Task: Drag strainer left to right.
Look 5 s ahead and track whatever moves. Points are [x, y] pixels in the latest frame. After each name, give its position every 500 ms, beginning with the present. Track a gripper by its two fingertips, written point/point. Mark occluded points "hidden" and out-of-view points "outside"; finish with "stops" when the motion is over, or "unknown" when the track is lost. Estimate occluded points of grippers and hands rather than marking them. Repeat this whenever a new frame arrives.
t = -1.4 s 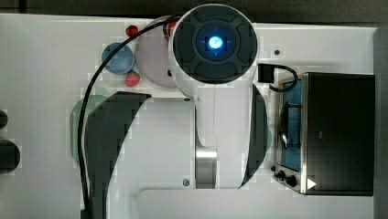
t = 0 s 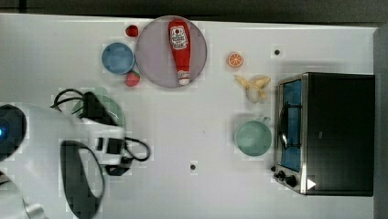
green oval strainer: [98, 130] [98, 130] [98, 130] [98, 130] [100, 129] [106, 128] [135, 127] [174, 127] [192, 128] [202, 128] [209, 128]
gripper: [121, 158]/[101, 130] [78, 160]/[66, 132] [91, 153]/[87, 127] [114, 145]/[114, 121] [119, 142]/[120, 118] [124, 143]/[125, 119] [149, 138]/[151, 114] [186, 139]/[188, 115] [202, 140]/[203, 116] [218, 138]/[218, 114] [224, 144]/[214, 121]

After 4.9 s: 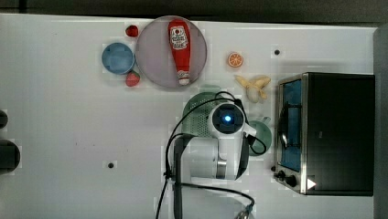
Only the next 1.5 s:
gripper: [226, 143]/[219, 120] [223, 133]/[205, 108] [221, 154]/[196, 119] [235, 164]/[208, 129]

